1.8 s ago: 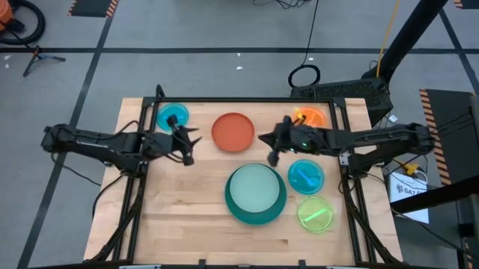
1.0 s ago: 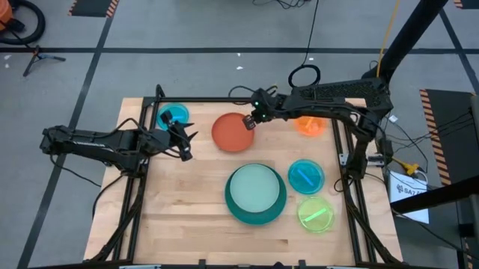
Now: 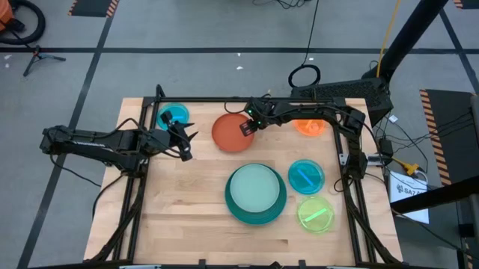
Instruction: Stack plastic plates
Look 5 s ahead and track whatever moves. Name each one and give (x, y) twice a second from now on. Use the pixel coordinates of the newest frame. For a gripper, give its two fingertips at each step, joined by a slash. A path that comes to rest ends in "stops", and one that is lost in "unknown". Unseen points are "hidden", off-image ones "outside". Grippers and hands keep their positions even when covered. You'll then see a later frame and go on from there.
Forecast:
terracotta red plate: (233, 132) (231, 135) (231, 141) (239, 160) (248, 179) (252, 187) stops
robot's left gripper: (194, 124)/(198, 131) (194, 124)/(198, 131) (194, 124)/(198, 131) (194, 124)/(198, 131) (195, 124)/(198, 131) (195, 124)/(198, 131) (192, 120)/(197, 126) (191, 121)/(196, 125) (188, 129)/(193, 132) (180, 119)/(185, 122) (182, 118)/(187, 121)
robot's right gripper: (249, 126)/(253, 123) (247, 131)/(250, 129) (243, 124)/(243, 124) (255, 143)/(255, 143) (259, 165)/(260, 164) (260, 165)/(262, 160) (276, 161)/(278, 155) (284, 158)/(286, 153) (290, 151)/(291, 146) stops

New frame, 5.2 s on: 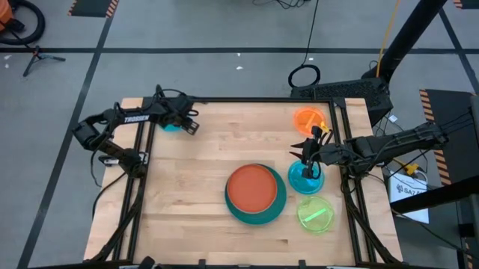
translucent blue plate: (173, 117) (173, 117) (172, 117) (176, 118) (180, 118) (188, 122) (214, 137) (242, 162) (252, 175) (253, 181) (253, 187)
robot's left gripper: (184, 119)/(189, 123) (184, 120)/(189, 123) (183, 123)/(188, 126) (186, 122)/(188, 124) (189, 125)/(189, 125) (197, 130)/(197, 130) (218, 150)/(218, 150) (240, 176)/(240, 176) (250, 192)/(250, 192) stops

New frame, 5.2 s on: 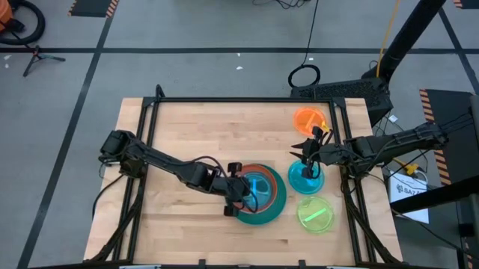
robot's left gripper: (248, 190)/(248, 194) (247, 189)/(246, 194) (239, 182)/(238, 186) (234, 164)/(233, 169) (218, 142)/(218, 146) (211, 137)/(212, 141) stops
robot's right gripper: (290, 152)/(291, 147) (290, 151)/(292, 147) (285, 157)/(287, 153) (287, 157)/(289, 153) (304, 162)/(305, 157) (292, 155)/(292, 151) (295, 161)/(294, 153) (294, 163)/(293, 155) (294, 165)/(293, 158) (294, 162)/(293, 159) (294, 160)/(294, 159)

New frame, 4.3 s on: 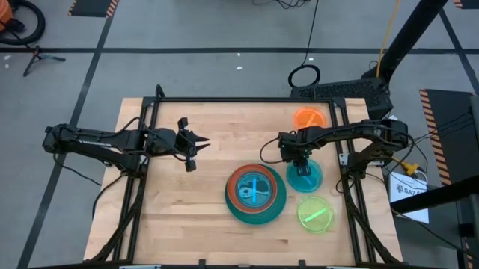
translucent blue plate: (305, 176) (302, 170) (300, 165) (291, 164) (277, 167) (263, 170) (257, 182) (254, 189) stops
robot's right gripper: (294, 163)/(293, 159) (294, 161)/(294, 160) (294, 153)/(294, 153) (299, 136)/(299, 135) (286, 138)/(286, 138) (268, 148)/(268, 148) (265, 167)/(265, 166) (262, 170)/(263, 165) (265, 169)/(267, 164) (274, 146)/(276, 142) (290, 128)/(294, 125)

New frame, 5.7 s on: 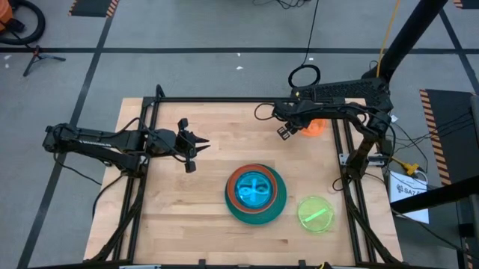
translucent orange plate: (311, 122) (304, 120) (297, 119) (290, 117) (265, 146) (250, 166) (251, 174) (252, 183) (252, 188) stops
robot's right gripper: (293, 126)/(297, 124) (294, 128)/(295, 126) (294, 125)/(294, 125) (283, 128)/(283, 128) (260, 159)/(260, 159) (258, 193)/(258, 193) (259, 203)/(259, 203) (258, 203)/(258, 203) (258, 203)/(257, 199) (255, 198)/(255, 193) (264, 191)/(264, 186)

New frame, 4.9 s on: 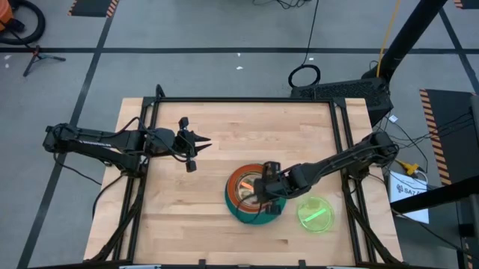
robot's right gripper: (261, 192)/(261, 187) (284, 197)/(284, 192) (298, 202)/(297, 197) (309, 197)/(309, 193) (310, 196)/(310, 192) (309, 197)/(309, 192) (309, 196)/(309, 193) (308, 193)/(308, 193) (310, 195)/(312, 191) stops

